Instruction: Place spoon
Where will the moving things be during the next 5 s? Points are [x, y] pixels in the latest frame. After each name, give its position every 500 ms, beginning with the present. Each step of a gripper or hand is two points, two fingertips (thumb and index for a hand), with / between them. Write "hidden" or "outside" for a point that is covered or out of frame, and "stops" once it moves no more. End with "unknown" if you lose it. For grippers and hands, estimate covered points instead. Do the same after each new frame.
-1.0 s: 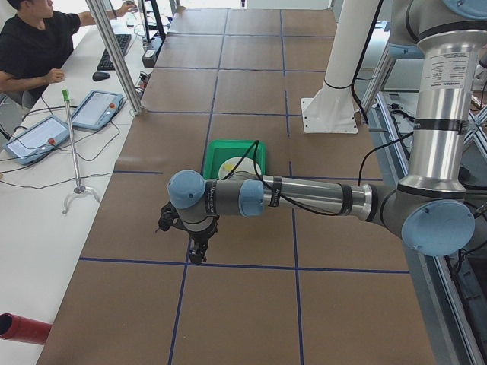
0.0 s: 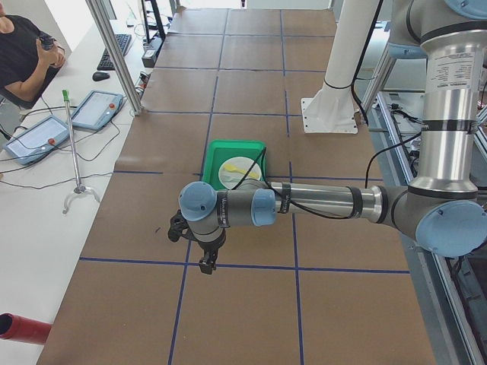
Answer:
yellow spoon: [240, 171] [240, 171] [240, 171] [240, 171] [240, 171] [240, 171] [240, 170] [237, 163] [235, 156] [233, 151] [233, 152]
gripper: [205, 274]/[208, 269] [210, 224]/[213, 220] [218, 183]/[219, 180] [226, 175]/[227, 173] [234, 178]/[235, 175] [236, 175]/[237, 172] [239, 172]/[239, 169] [236, 165]/[237, 162] [234, 158]/[234, 155] [227, 160]/[227, 157] [211, 182]/[212, 179]
hand on the left: [38, 40]/[52, 43] [26, 25]/[35, 23] [13, 11]/[19, 5] [6, 7]/[10, 2] outside outside [7, 7]/[11, 2] [18, 17]/[27, 17] [30, 28]/[43, 32] [38, 35]/[55, 43] [39, 37]/[57, 44]
hand on the right: [56, 49]/[59, 47] [62, 55]/[67, 57] [65, 60]/[72, 63] [65, 60]/[72, 63] [65, 60]/[72, 63] [65, 60]/[72, 63] [65, 60]/[72, 63] [65, 60]/[72, 63] [65, 60]/[72, 63] [64, 58]/[71, 61] [61, 50]/[68, 54]

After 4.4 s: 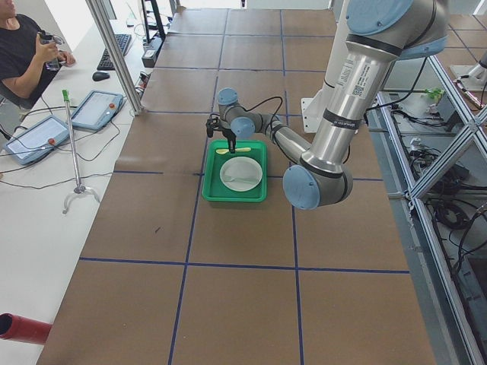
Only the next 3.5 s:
gripper: [232, 153]/[232, 151] [216, 175]/[216, 173] [200, 198]/[201, 195] [183, 220]/[185, 217] [195, 248]/[196, 245] [210, 277]/[211, 274] [211, 284]/[212, 281] [206, 279]/[208, 276]
hand on the left: [38, 35]/[55, 43] [39, 36]/[56, 44] [40, 37]/[58, 45] [40, 39]/[59, 46] [42, 34]/[61, 40] [44, 30]/[63, 33] [56, 39]/[70, 43] [73, 55]/[78, 61]
hand on the right: [65, 60]/[72, 63] [62, 52]/[69, 56] [59, 44]/[67, 49] [55, 36]/[64, 42] outside outside outside [114, 17]/[118, 13]

